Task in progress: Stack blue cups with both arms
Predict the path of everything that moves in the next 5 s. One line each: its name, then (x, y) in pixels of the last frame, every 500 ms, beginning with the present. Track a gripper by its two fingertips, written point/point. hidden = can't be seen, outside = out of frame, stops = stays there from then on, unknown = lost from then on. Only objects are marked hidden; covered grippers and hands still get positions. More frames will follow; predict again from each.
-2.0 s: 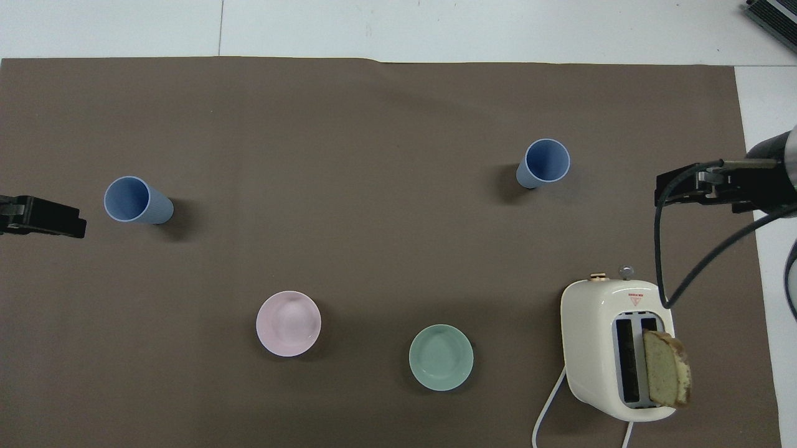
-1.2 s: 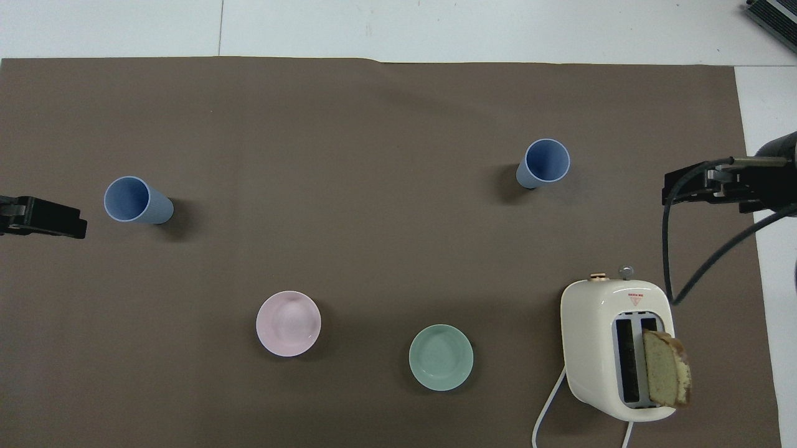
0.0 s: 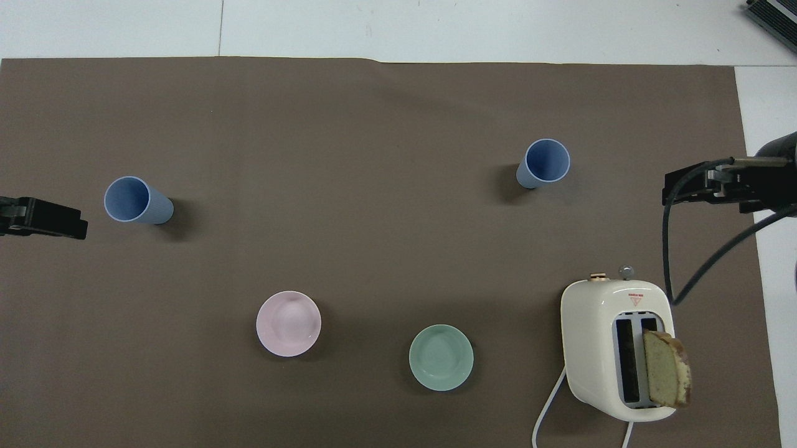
blue cup: (138, 202) (138, 202) (138, 202) (138, 202) (138, 202) (138, 202) (138, 202) (138, 202) (139, 200) (142, 188) (161, 166)
robot's left gripper: (77, 228)/(1, 226) (74, 228)/outside (76, 225)/(2, 224) (73, 206)/(4, 210) (63, 186)/(2, 196) (82, 192)/(26, 202) (105, 186)/(54, 196) (126, 193)/(80, 204) (128, 201)/(100, 208) (118, 194)/(116, 194) (134, 170)/(132, 170)
robot's right gripper: (739, 204)/(667, 198) (740, 204)/(667, 198) (740, 204)/(667, 198) (740, 204)/(667, 198) (740, 204)/(667, 198) (740, 204)/(667, 198) (742, 203)/(669, 197) (732, 195)/(660, 189) (683, 167)/(619, 164) (637, 146)/(581, 145) (625, 145)/(572, 144)

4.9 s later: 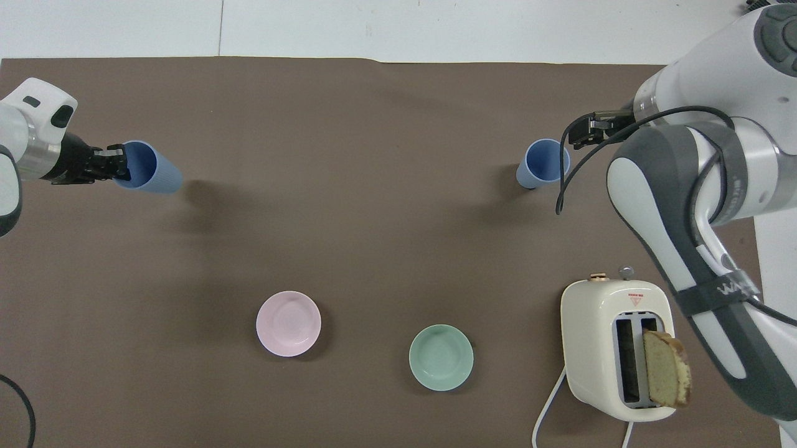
blue cup: (147, 168) (202, 161) (305, 185) (341, 218) (349, 222) stops
blue cup: (543, 164) (543, 164) (543, 164) (543, 164) (547, 165) (550, 162) (552, 154) (555, 164) (502, 193) (389, 239) (358, 224)
robot's left gripper: (124, 173)/(123, 174) (182, 169)/(180, 170) (289, 196)/(287, 197) (324, 225)/(322, 225) (332, 227)/(330, 228) (336, 231)/(333, 232) (341, 215)/(312, 228) (264, 188)/(211, 205) (175, 208)/(114, 210) (98, 216)/(27, 213) (103, 222)/(33, 218)
robot's right gripper: (630, 144)/(576, 144) (616, 152)/(566, 151) (607, 159)/(559, 158) (597, 166)/(554, 166) (581, 168)/(565, 168) (572, 165)/(570, 165) (578, 154)/(575, 154) (587, 161)/(584, 161) (530, 195)/(527, 195) (410, 246)/(406, 246) (386, 224)/(383, 224)

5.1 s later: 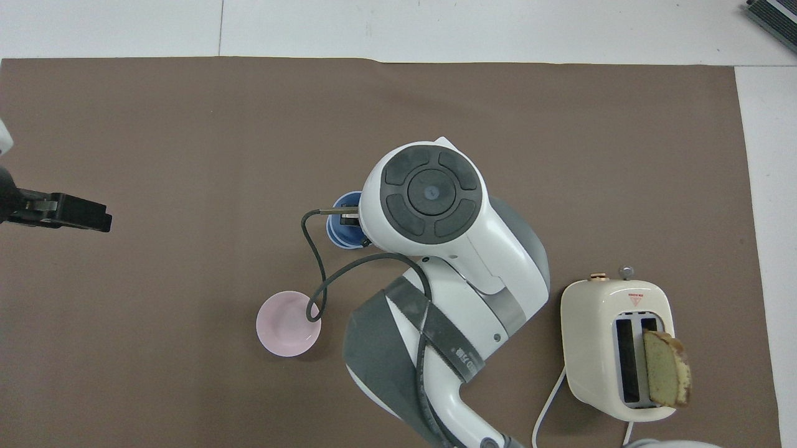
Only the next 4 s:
robot's left gripper: (102, 222)/(33, 218) (94, 230)/(25, 228) (87, 231)/(18, 230) stops
robot's right gripper: (385, 222)/(382, 221) (376, 217)/(373, 217) (370, 218)/(368, 218) (367, 225)/(365, 225) (378, 227)/(353, 225) (459, 206)/(402, 195) (604, 209)/(535, 202) (657, 218)/(583, 212) (688, 214)/(615, 207)

